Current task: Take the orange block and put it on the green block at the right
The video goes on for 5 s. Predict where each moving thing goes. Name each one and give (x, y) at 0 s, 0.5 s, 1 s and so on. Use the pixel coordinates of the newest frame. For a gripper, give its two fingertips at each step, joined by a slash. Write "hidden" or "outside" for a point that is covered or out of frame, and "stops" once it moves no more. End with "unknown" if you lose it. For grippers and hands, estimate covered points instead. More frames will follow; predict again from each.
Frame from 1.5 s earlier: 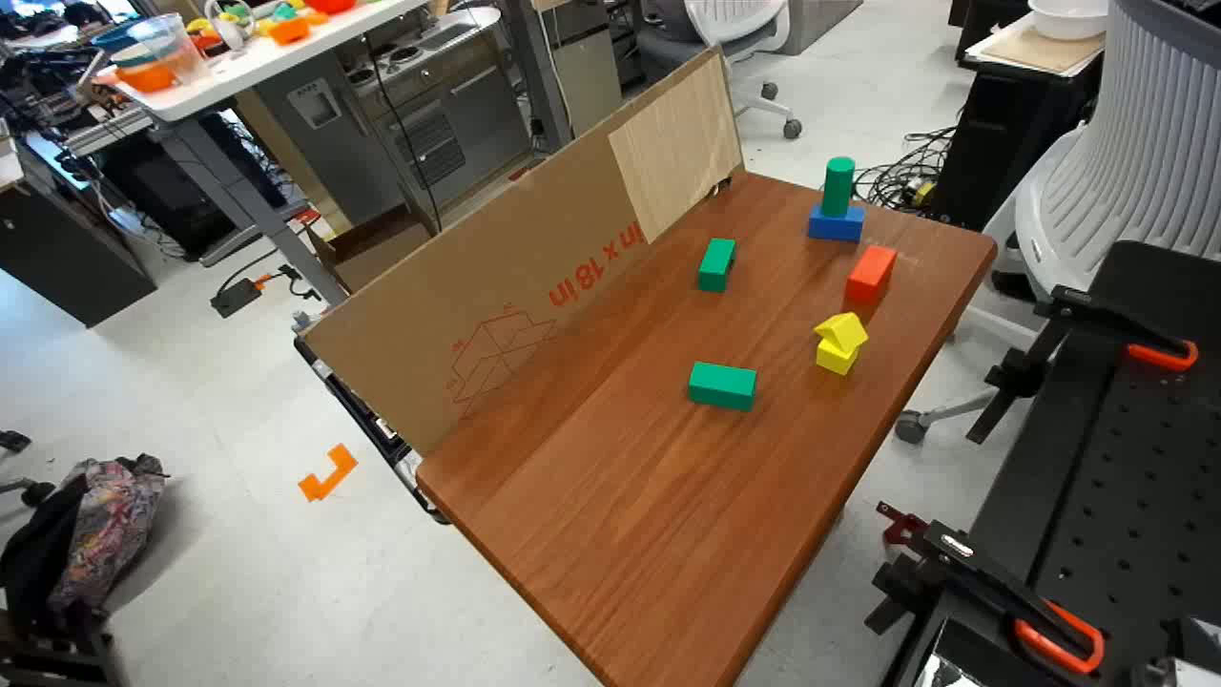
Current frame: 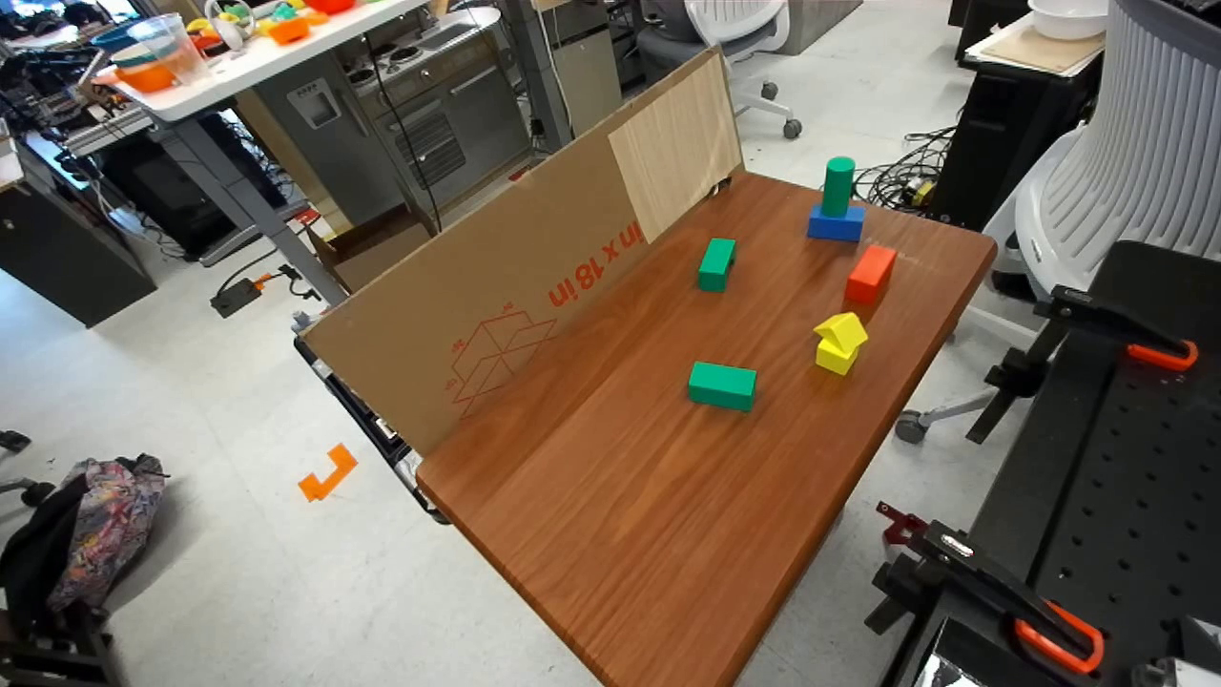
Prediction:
orange rectangular block: (870, 275) (870, 275) (870, 275) (870, 275) (870, 275) (870, 275) (872, 268) (879, 251) (895, 141) (900, 61) (882, 91)
gripper: outside (1177, 56)/(1103, 99) (1052, 115)/(1002, 170) (978, 154)/(943, 210) (933, 204)/(898, 259) (900, 233)/(867, 288) (883, 248)/(856, 290) (885, 232)/(855, 269) (922, 117)/(872, 149) (932, 31)/(863, 54) (915, 78)/(845, 95)

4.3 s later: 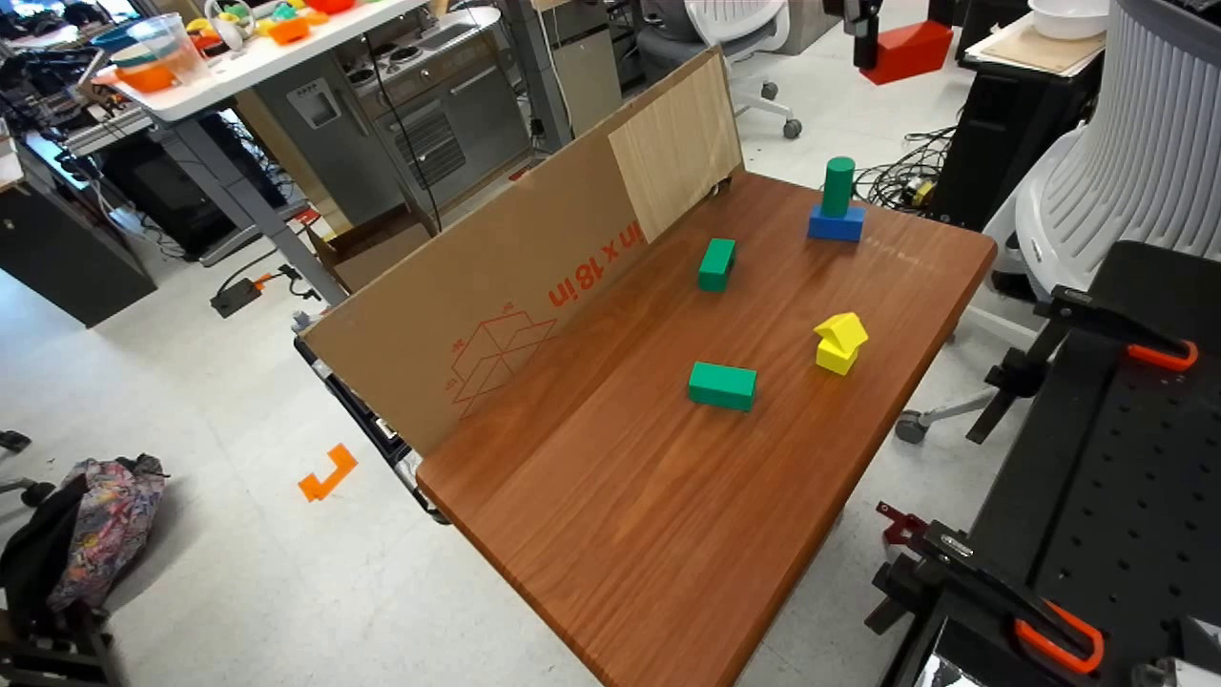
orange rectangular block: (906, 52) (888, 81) (870, 111) (856, 130) (848, 138) (841, 146) stops
gripper: (937, 38)/(871, 64) (920, 55)/(849, 75) (906, 103)/(840, 118) (890, 124)/(828, 136) (878, 136)/(818, 147) (874, 138)/(815, 149) (873, 142)/(813, 154) (886, 134)/(800, 151) (858, 95)/(768, 114) (846, 69)/(746, 102) (861, 91)/(762, 135)

